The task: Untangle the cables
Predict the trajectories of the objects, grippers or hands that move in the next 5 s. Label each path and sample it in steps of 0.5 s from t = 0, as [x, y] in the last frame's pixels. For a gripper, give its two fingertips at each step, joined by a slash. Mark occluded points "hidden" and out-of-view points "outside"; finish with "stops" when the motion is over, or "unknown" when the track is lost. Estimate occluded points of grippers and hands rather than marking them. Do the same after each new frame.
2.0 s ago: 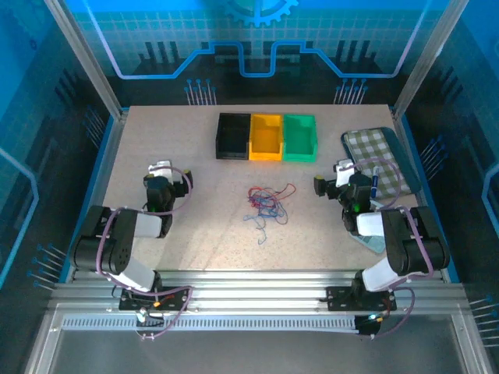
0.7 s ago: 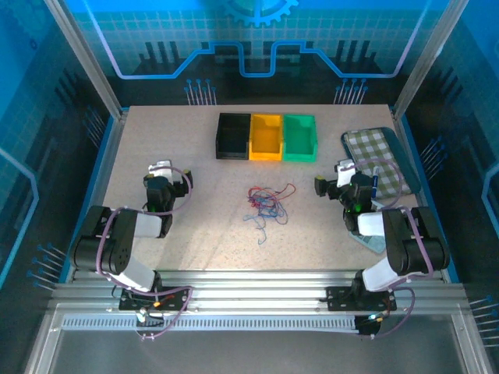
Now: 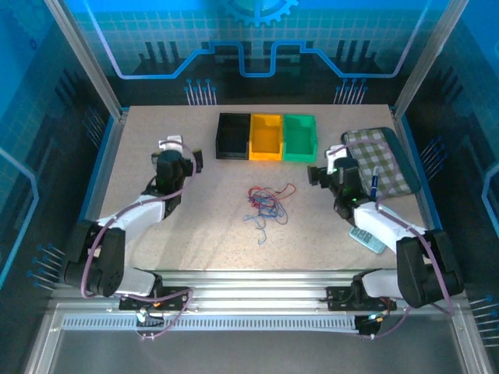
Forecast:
light blue cable: [264, 215] [264, 215] [264, 215] [264, 215] [264, 215] [264, 215] [265, 213] [266, 208] [271, 196] [278, 182] [285, 180]
blue cable: [266, 209] [266, 209] [266, 209] [266, 209] [266, 209] [264, 209] [259, 210] [256, 210] stops
dark purple cable: [271, 205] [271, 205] [271, 205] [271, 205] [270, 205] [266, 206] [260, 207] [256, 208] stops
robot's left gripper: [165, 154]/[193, 152] [211, 179]/[238, 177] [232, 187]/[258, 184] [237, 191]/[261, 187] [242, 192]/[265, 189] [255, 190]/[268, 188] [260, 194]/[261, 194] [256, 194]/[256, 194] stops
robot's right gripper: [315, 166]/[343, 162] [298, 174]/[326, 169] [275, 195]/[294, 193] [275, 209]/[289, 206] [277, 205]/[280, 205] [279, 195]/[279, 195] [282, 189]/[282, 189] [284, 178]/[284, 178] [285, 165]/[285, 165] [298, 149]/[299, 149] [305, 151]/[307, 151]

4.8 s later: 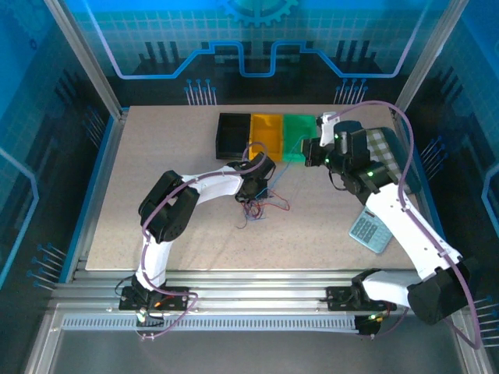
light blue cable: [283, 172] [289, 191] [293, 203] [295, 188] [296, 173] [300, 149] [303, 137] [309, 161] [323, 182] [317, 200] [313, 211]
robot's right gripper: [305, 142]/[307, 142] [303, 185]/[310, 186] [298, 189]/[311, 191] [280, 212]/[290, 212] [290, 208]/[290, 208] [311, 115]/[311, 115] [321, 98]/[321, 98] [330, 142]/[330, 142] [340, 161]/[340, 161] [325, 206]/[326, 206] [318, 208]/[329, 211]

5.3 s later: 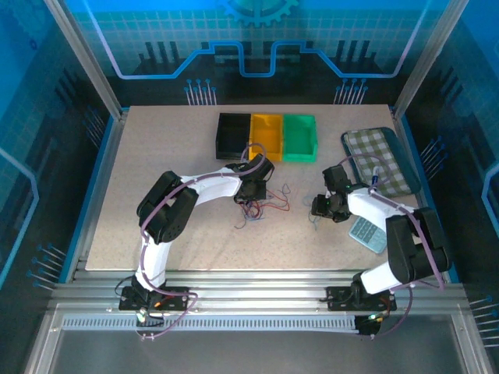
light blue cable: [313, 211] [315, 209] [316, 194] [305, 140] [300, 127] [300, 133] stops
robot's right gripper: [317, 211]/[330, 213] [317, 212]/[324, 212] [316, 189]/[316, 189] [302, 122]/[302, 122] [295, 125]/[295, 125] [303, 134]/[304, 134] [299, 145]/[301, 145] [298, 138]/[310, 138] [305, 127]/[317, 128] [297, 129]/[308, 130] [294, 138]/[300, 139]

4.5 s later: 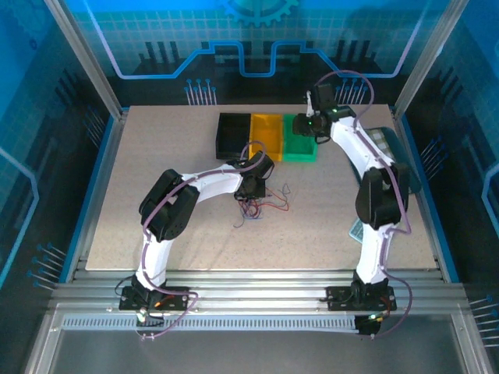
robot's right gripper: [297, 129]/[308, 130] [294, 138]/[300, 139] [294, 144]/[299, 145] [294, 127]/[300, 128] [288, 123]/[294, 124] [288, 129]/[293, 131] [289, 133]/[295, 135] [291, 138]/[297, 139] [293, 118]/[300, 119] [277, 181]/[284, 180] [257, 220]/[262, 217]

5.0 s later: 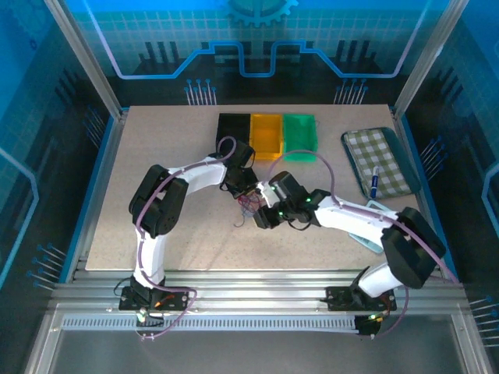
blue cable: [249, 207] [254, 208] [258, 208] [261, 208] [261, 209] [268, 207] [300, 200] [306, 194] [290, 200] stops
dark purple cable: [257, 203] [258, 201] [260, 200] [261, 200] [261, 200] [262, 199] [269, 193] [265, 194] [257, 193] stops
robot's left gripper: [252, 191]/[252, 191] [252, 193]/[252, 192] [251, 194]/[251, 194] [250, 194]/[251, 194] [250, 194]/[251, 194] [250, 195]/[250, 195] [249, 196]/[249, 196] [241, 196]/[241, 196] [238, 172]/[251, 169] [276, 178]/[289, 182] [273, 187]/[282, 190]
robot's right gripper: [256, 220]/[262, 216] [245, 223]/[250, 220] [272, 205]/[278, 205] [276, 208]/[282, 207] [272, 207]/[279, 206] [281, 205]/[281, 205] [327, 193]/[327, 193] [323, 188]/[323, 188] [302, 199]/[302, 199] stops

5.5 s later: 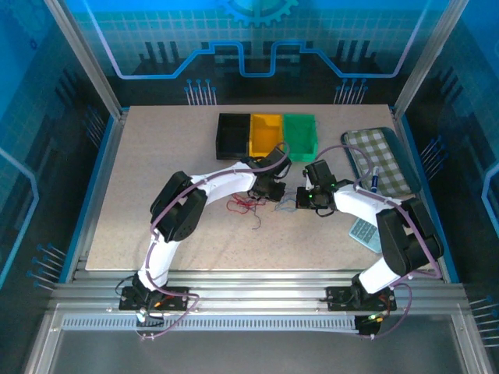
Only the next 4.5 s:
blue cable: [288, 202] [289, 200] [289, 200] [289, 200] [289, 200] [293, 201] [302, 197] [302, 179] [299, 149] [299, 136]
red cable: [246, 203] [246, 208] [245, 208] [244, 208] [243, 207] [236, 209] [221, 213] [223, 213] stops
dark purple cable: [257, 196] [257, 199] [254, 199] [250, 200] [247, 200] [241, 200] [228, 201] [231, 202] stops
robot's left gripper: [273, 196]/[276, 197] [265, 200]/[275, 203] [263, 189]/[275, 192] [271, 192]/[282, 196] [271, 196]/[276, 198] [255, 192]/[255, 192] [224, 190]/[224, 190] [233, 194]/[234, 194] stops
robot's right gripper: [301, 201]/[301, 201] [303, 199]/[303, 199] [303, 198]/[303, 198] [302, 198]/[303, 198] [303, 199]/[303, 199] [301, 197]/[301, 197] [319, 200]/[319, 200] [314, 147]/[314, 147] [307, 118]/[307, 119] [321, 122]/[321, 122]

